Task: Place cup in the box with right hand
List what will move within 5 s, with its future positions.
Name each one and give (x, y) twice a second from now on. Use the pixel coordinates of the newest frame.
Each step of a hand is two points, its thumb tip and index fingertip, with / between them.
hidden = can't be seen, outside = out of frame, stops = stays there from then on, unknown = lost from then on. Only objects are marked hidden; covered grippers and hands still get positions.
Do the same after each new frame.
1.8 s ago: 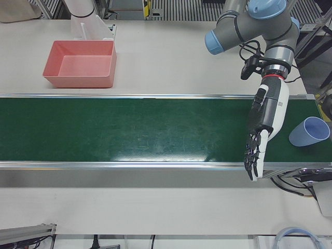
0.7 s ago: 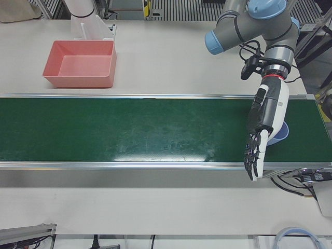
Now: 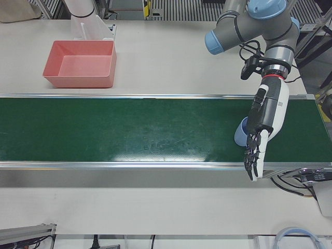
blue plastic cup: (250, 131) (233, 131) (217, 131) (199, 131) (180, 131) (161, 130) (141, 130) (122, 130) (104, 130) (85, 130) (68, 130)

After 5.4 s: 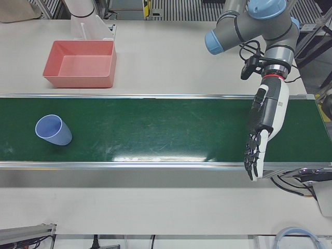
blue plastic cup: (53, 130) (32, 130) (18, 130) (4, 130) hidden hidden hidden hidden hidden hidden hidden

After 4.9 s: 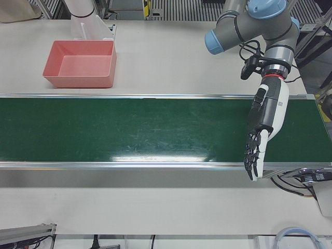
blue plastic cup: hidden hidden hidden hidden hidden hidden (40, 39) (51, 47) (64, 55) (74, 63) (71, 61)
left robot hand: outside outside outside outside outside outside (47, 38)/(56, 43) (54, 42)/(62, 48) (61, 46)/(69, 54) (68, 50)/(76, 60) outside

